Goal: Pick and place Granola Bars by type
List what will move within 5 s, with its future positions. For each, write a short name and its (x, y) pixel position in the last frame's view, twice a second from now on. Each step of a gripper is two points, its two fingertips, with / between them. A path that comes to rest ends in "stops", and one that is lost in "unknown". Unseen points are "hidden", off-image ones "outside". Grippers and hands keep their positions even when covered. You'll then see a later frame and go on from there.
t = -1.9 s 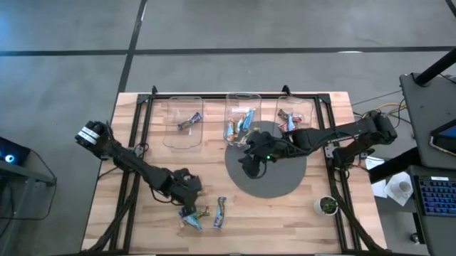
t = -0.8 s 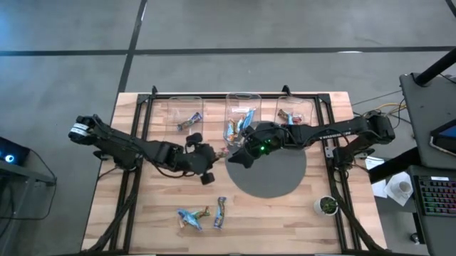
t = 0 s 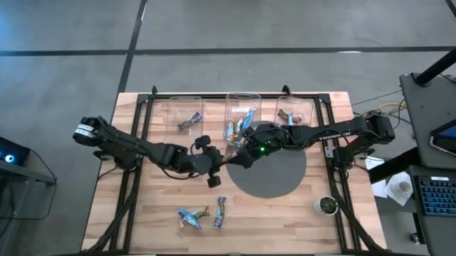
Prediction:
pink and blue granola bar: (229, 156) (230, 156) (230, 156) (229, 158) (229, 159) (229, 158) (251, 144) (285, 126) (286, 127) hidden hidden
robot's left gripper: (226, 157)/(227, 160) (227, 156)/(228, 159) (227, 156)/(228, 159) (228, 158)/(229, 162) (228, 160)/(229, 163) (226, 159)/(228, 166) (203, 160)/(207, 167) (205, 162)/(208, 169) stops
robot's right gripper: (228, 161)/(234, 157) (228, 162)/(232, 158) (228, 162)/(232, 159) (228, 161)/(230, 159) (228, 161)/(230, 160) (229, 161)/(230, 160) (246, 143)/(248, 142) (304, 121)/(307, 120) (301, 117)/(304, 116) (296, 117)/(299, 116) (285, 127)/(295, 124)

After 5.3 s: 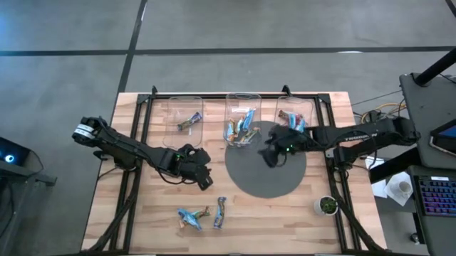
light blue granola bar: (190, 219) (190, 219) (190, 219) (190, 218) (191, 217) (192, 217) (193, 216) (191, 183) (177, 136) (184, 123) (192, 125)
robot's left gripper: (207, 162)/(211, 169) (198, 183)/(201, 189) (184, 204)/(183, 213) (183, 207)/(182, 215) (182, 209)/(181, 217) (186, 210)/(185, 218) (187, 209)/(187, 214) (190, 196)/(191, 197) (172, 135)/(173, 135) (179, 125)/(180, 124) (180, 124)/(184, 124)
robot's right gripper: (260, 148)/(267, 140) (252, 165)/(257, 159) (241, 171)/(246, 164) (240, 172)/(244, 164) (240, 171)/(245, 164) (241, 171)/(245, 164) (241, 171)/(246, 164) (241, 168)/(246, 161) (239, 163)/(244, 156) stops

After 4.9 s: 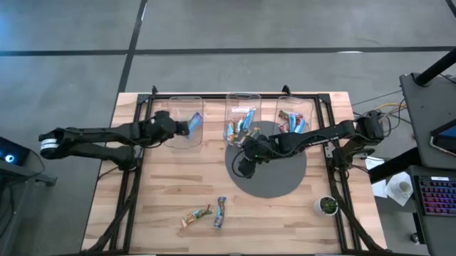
blue and brown granola bar: (220, 213) (220, 213) (220, 213) (220, 213) (220, 213) (220, 213) (217, 211) (213, 209) (206, 193) (199, 175) (193, 158)
robot's left gripper: (180, 124)/(184, 124) (190, 131)/(194, 132) (191, 150)/(194, 155) (188, 166)/(190, 171) (186, 174)/(188, 179) (186, 173)/(188, 178) (186, 174)/(187, 178) (186, 174)/(187, 179) (185, 168)/(187, 172) (179, 157)/(182, 159) (178, 156)/(180, 156)
robot's right gripper: (240, 162)/(245, 155) (241, 165)/(244, 156) (236, 185)/(237, 176) (231, 198)/(230, 188) (225, 206)/(218, 193) (225, 208)/(217, 197) (225, 210)/(219, 202) (222, 205)/(221, 203) (215, 181)/(215, 181) (213, 164)/(213, 163) (205, 156)/(205, 156)

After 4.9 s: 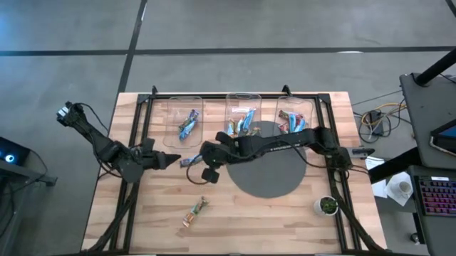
blue and brown granola bar: (192, 160) (193, 149) (189, 146) (186, 133) (186, 124) (190, 124) (196, 125) stops
robot's left gripper: (178, 155)/(180, 155) (181, 153)/(183, 153) (184, 150)/(186, 151) (184, 141)/(185, 141) (179, 129)/(180, 129) (177, 122)/(182, 124) (189, 135)/(192, 139) (187, 155)/(188, 160) (183, 167)/(182, 172) stops
robot's right gripper: (206, 158)/(206, 158) (202, 149)/(202, 149) (199, 145)/(199, 145) (198, 137)/(199, 135) (199, 142)/(204, 135) (203, 155)/(207, 147) (205, 175)/(207, 166) (209, 194)/(207, 184) (203, 206)/(202, 196) (209, 209)/(205, 199) (208, 211)/(202, 197)

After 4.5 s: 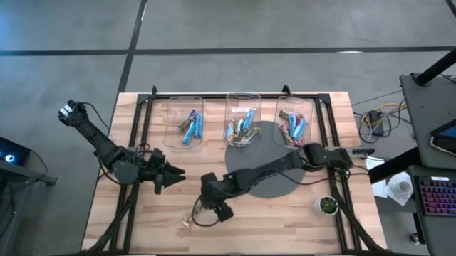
green and orange granola bar: (195, 212) (195, 212) (195, 212) (195, 213) hidden (214, 157) (239, 116) (240, 117) (238, 122) hidden hidden
robot's left gripper: (184, 172)/(185, 177) (184, 170)/(184, 175) (184, 170)/(184, 174) (184, 169)/(184, 174) (184, 166)/(184, 171) (179, 155)/(180, 161) (178, 153)/(179, 159) (179, 153)/(179, 159) (178, 150)/(179, 156) (178, 150)/(179, 156) (180, 155)/(180, 160)
robot's right gripper: (209, 209)/(205, 199) (208, 211)/(202, 197) (206, 214)/(200, 201) (204, 209)/(202, 199) (208, 200)/(207, 197) (221, 163)/(222, 161) (249, 126)/(251, 125) (247, 124)/(249, 124) (241, 124)/(248, 124) (226, 138)/(235, 130) (208, 151)/(212, 141)

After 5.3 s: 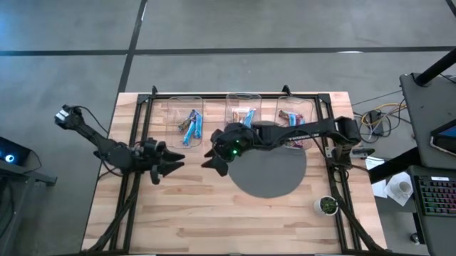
robot's left gripper: (184, 155)/(183, 161) (187, 150)/(183, 156) (179, 146)/(175, 151) (174, 148)/(170, 155) (179, 151)/(175, 157) (179, 151)/(176, 157) (178, 161)/(173, 166) (174, 171)/(168, 177) stops
robot's right gripper: (202, 164)/(204, 156) (225, 149)/(226, 142) (261, 141)/(260, 134) (277, 142)/(274, 135) (280, 143)/(278, 137) (279, 144)/(277, 137) (278, 146)/(277, 140) (283, 146)/(281, 140) (289, 144)/(287, 137) (294, 146)/(291, 139) (294, 151)/(290, 144)

